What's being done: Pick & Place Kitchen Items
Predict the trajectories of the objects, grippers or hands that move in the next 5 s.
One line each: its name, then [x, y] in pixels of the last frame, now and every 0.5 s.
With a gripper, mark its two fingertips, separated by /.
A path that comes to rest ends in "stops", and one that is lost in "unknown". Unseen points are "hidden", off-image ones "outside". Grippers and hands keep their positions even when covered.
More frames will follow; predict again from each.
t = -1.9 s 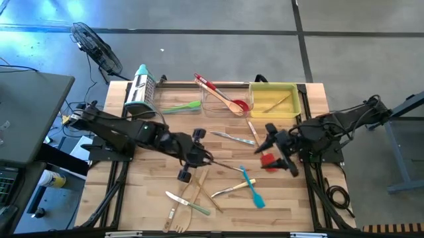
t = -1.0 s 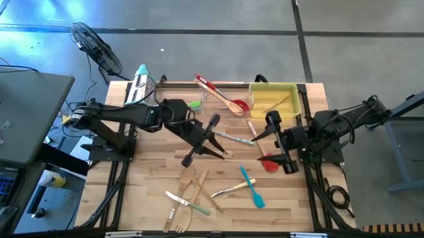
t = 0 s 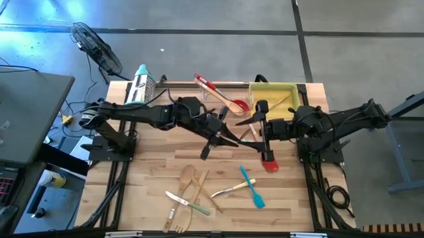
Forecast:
wooden chopstick: [244, 135] [245, 130] [246, 126] [262, 117] [279, 99] [284, 95] hidden [271, 103] [268, 106] stops
robot's left gripper: [241, 143]/[240, 145] [241, 143]/[240, 145] [242, 140]/[241, 144] [243, 129]/[241, 140] [236, 125]/[237, 135] [223, 110]/[227, 120] [203, 99]/[207, 108] [182, 96]/[186, 105] [174, 96]/[179, 106] [175, 101]/[180, 110] [176, 102]/[181, 111]
robot's right gripper: [238, 142]/[236, 126] [238, 139]/[237, 136] [237, 136]/[236, 136] [247, 119]/[247, 119] [269, 92]/[270, 92] [272, 92]/[272, 92] [274, 94]/[274, 94] [276, 103]/[276, 103] [276, 106]/[276, 106] stops

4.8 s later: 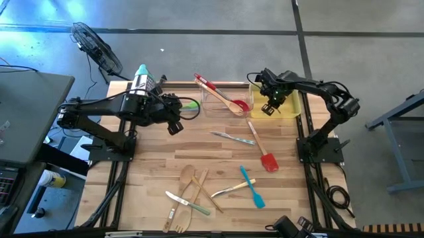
robot's left gripper: [176, 102]/[181, 111] [176, 104]/[181, 113] [177, 108]/[182, 117] [177, 115]/[183, 122] [182, 122]/[187, 129] [178, 128]/[182, 136] [178, 128]/[182, 137] [178, 132]/[181, 141] [176, 139]/[178, 148] stops
robot's right gripper: [276, 106]/[276, 106] [274, 106]/[278, 103] [272, 97]/[276, 93] [275, 106]/[279, 103] [285, 126]/[290, 124] [276, 132]/[281, 131] [265, 140]/[271, 137] [262, 151]/[268, 148] [262, 150]/[267, 147] [263, 154]/[268, 151] [263, 156]/[268, 153]

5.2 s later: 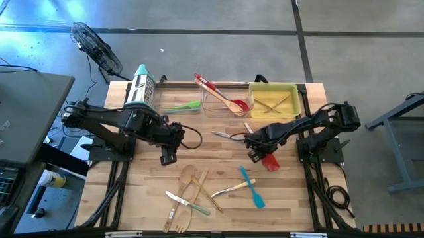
red spatula with wooden handle: [260, 147] [259, 148] [259, 148] [260, 146] [250, 135] [231, 136] stops
robot's left gripper: [175, 140]/[177, 149] [174, 141]/[177, 150] [174, 141]/[177, 150] [175, 140]/[177, 149] [179, 125]/[182, 135] [210, 124]/[209, 134] [221, 125]/[217, 131] [224, 122]/[219, 128] [221, 124]/[221, 125] stops
robot's right gripper: [264, 156]/[268, 153] [265, 155]/[267, 154] [266, 154]/[267, 153] [268, 154]/[270, 152] [256, 142]/[257, 140] [236, 146]/[237, 144] [235, 148]/[236, 146] [236, 148]/[237, 146] [236, 148]/[237, 146] [236, 148]/[237, 146] [227, 147]/[231, 138]

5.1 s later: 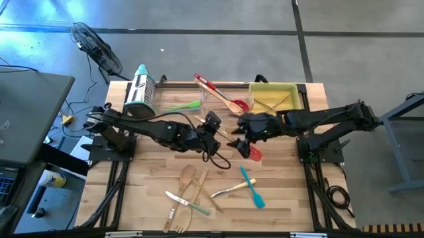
red spatula with wooden handle: [229, 138] [209, 115] [188, 95] [179, 91] [174, 93] [172, 94] [173, 94] [174, 94] [175, 97] [175, 98] [175, 100]
robot's left gripper: [220, 126]/[219, 126] [198, 109]/[198, 110] [177, 93]/[177, 93] [159, 101]/[159, 101] [158, 100]/[158, 101] [162, 99]/[162, 99] [164, 95]/[164, 95] [165, 95]/[165, 95] [168, 97]/[168, 99] stops
robot's right gripper: [228, 143]/[232, 133] [252, 111]/[258, 100] [262, 111]/[267, 100] [264, 116]/[269, 105] [266, 118]/[270, 106] [266, 114]/[271, 101] [266, 108]/[271, 96] stops

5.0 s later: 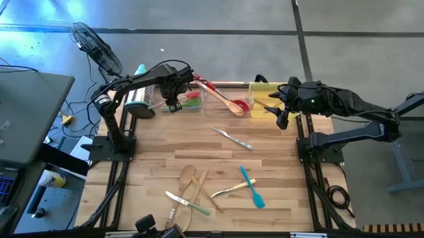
robot's left gripper: [167, 98]/[169, 102] [168, 96]/[170, 102] [179, 91]/[181, 98] [188, 128]/[190, 134] [193, 160]/[192, 169] [185, 178]/[184, 187] [192, 189]/[190, 198] [205, 184]/[202, 192] [208, 187]/[204, 194] stops
robot's right gripper: [264, 108]/[268, 97] [264, 109]/[268, 98] [264, 109]/[268, 98] [263, 111]/[266, 100] [256, 130]/[255, 120] [265, 170]/[261, 161] [261, 198]/[258, 190] [271, 212]/[265, 203] stops

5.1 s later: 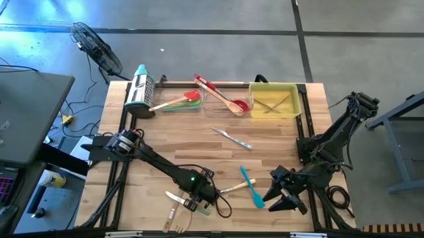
wooden chopstick: [207, 194] [209, 194] [212, 194] [213, 194] hidden [255, 190] [257, 187] [259, 181] [260, 177] [262, 167] [262, 163]
robot's left gripper: [204, 190]/[202, 195] [203, 192]/[203, 193] [202, 191]/[202, 191] [202, 187]/[202, 187] [216, 189]/[216, 189] [236, 188]/[236, 189] [242, 181]/[241, 181] [243, 177]/[243, 178] [244, 174]/[244, 174] [247, 165]/[247, 165] [247, 163]/[247, 163]
robot's right gripper: [269, 210]/[264, 201] [269, 210]/[264, 201] [268, 208]/[263, 199] [266, 206]/[262, 197] [263, 201]/[258, 190] [257, 182]/[255, 167] [257, 181]/[255, 167] [257, 183]/[255, 169] [256, 182]/[254, 167] [256, 181]/[255, 166] [253, 170]/[253, 160]

